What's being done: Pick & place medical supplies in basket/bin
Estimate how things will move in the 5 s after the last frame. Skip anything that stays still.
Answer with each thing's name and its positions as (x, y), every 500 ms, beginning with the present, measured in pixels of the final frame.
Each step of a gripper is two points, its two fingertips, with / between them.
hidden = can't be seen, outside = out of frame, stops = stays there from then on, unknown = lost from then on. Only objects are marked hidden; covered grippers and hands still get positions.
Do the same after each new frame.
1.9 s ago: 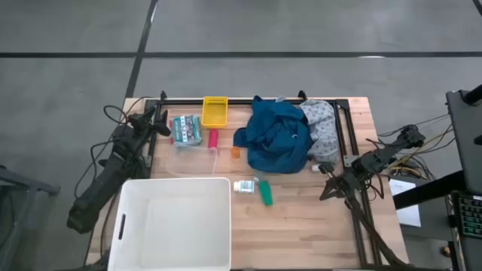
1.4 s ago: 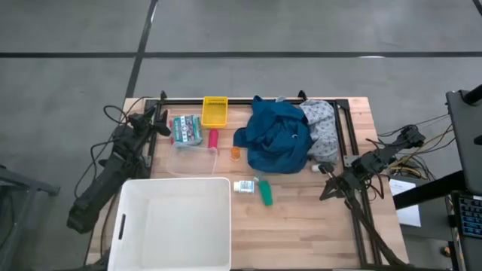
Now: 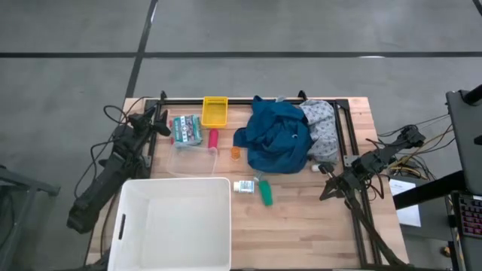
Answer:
robot's right gripper: (320, 200)/(320, 200) (320, 200)/(320, 200) (318, 192)/(318, 192) (326, 169)/(326, 169) (318, 167)/(318, 167) (316, 166)/(316, 166) (320, 160)/(320, 160) (319, 162)/(319, 162) (317, 163)/(317, 163) (317, 165)/(317, 165) (318, 170)/(318, 169)

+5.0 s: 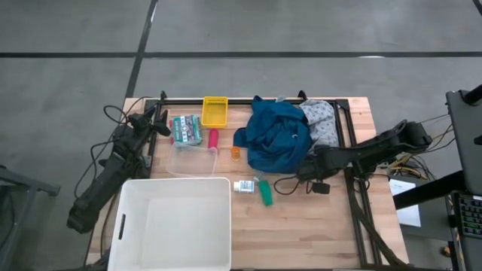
robot's right gripper: (318, 170)/(318, 169) (317, 172)/(318, 164) (318, 176)/(320, 163) (317, 177)/(318, 165) (319, 174)/(320, 163) (316, 174)/(317, 163) (312, 174)/(314, 164) (313, 175)/(315, 165) (313, 173)/(314, 168) (312, 174)/(312, 171) (306, 176)/(306, 174)

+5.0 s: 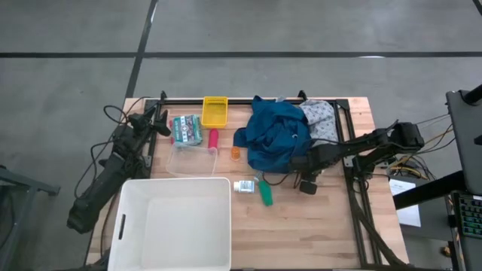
small plain white bottle: hidden hidden hidden hidden hidden (255, 164) (239, 165) (227, 152) (220, 140) (213, 145) (209, 151)
robot's right gripper: (306, 176)/(306, 174) (297, 181)/(297, 179) (294, 183)/(294, 181) (281, 180)/(281, 178) (267, 179)/(266, 177) (253, 175)/(252, 172) (236, 175)/(235, 172) (223, 158)/(222, 155) (217, 142)/(217, 139) (206, 146)/(205, 144) (205, 153)/(204, 151)

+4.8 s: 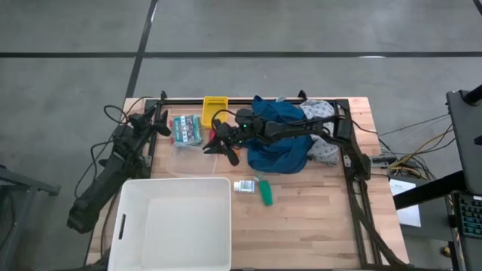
small plain white bottle: (209, 149) (210, 153) (210, 155) (209, 158) (208, 164) (207, 169) stops
robot's right gripper: (204, 152)/(203, 149) (205, 153)/(205, 151) (205, 157)/(205, 155) (205, 159)/(204, 153) (204, 158)/(202, 151) (204, 146)/(202, 138) (217, 139)/(215, 130) (233, 135)/(232, 126) (248, 144)/(250, 136) (260, 171)/(261, 162) (269, 188)/(270, 179)

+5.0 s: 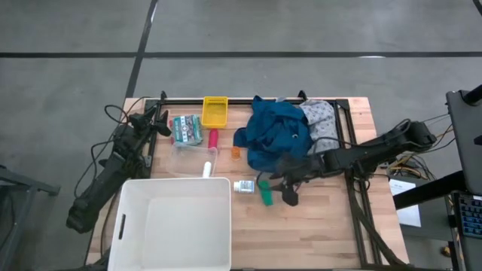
green bottle: (265, 193) (265, 193) (265, 193) (265, 193) (265, 193) (265, 193) (265, 193) (265, 193) (264, 191) (261, 186) (257, 167)
robot's right gripper: (269, 188)/(270, 179) (271, 188)/(267, 180) (272, 193)/(266, 188) (271, 196)/(264, 193) (271, 195)/(263, 192) (273, 197)/(266, 194) (269, 197)/(262, 195) (269, 197)/(262, 195) (268, 197)/(264, 195) (264, 191)/(259, 189) (259, 171)/(257, 165)

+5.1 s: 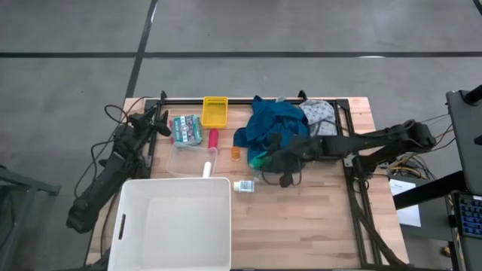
green bottle: (257, 163) (247, 153) (233, 146) (220, 146) (212, 151) (205, 155) stops
robot's right gripper: (258, 165)/(257, 159) (248, 156)/(248, 150) (231, 147)/(232, 140) (215, 148)/(216, 142) (203, 155)/(203, 150) (203, 158)/(203, 152) (204, 158)/(204, 151) (205, 158)/(205, 149) (205, 155)/(205, 147) (208, 148)/(208, 140) (228, 142)/(228, 135)

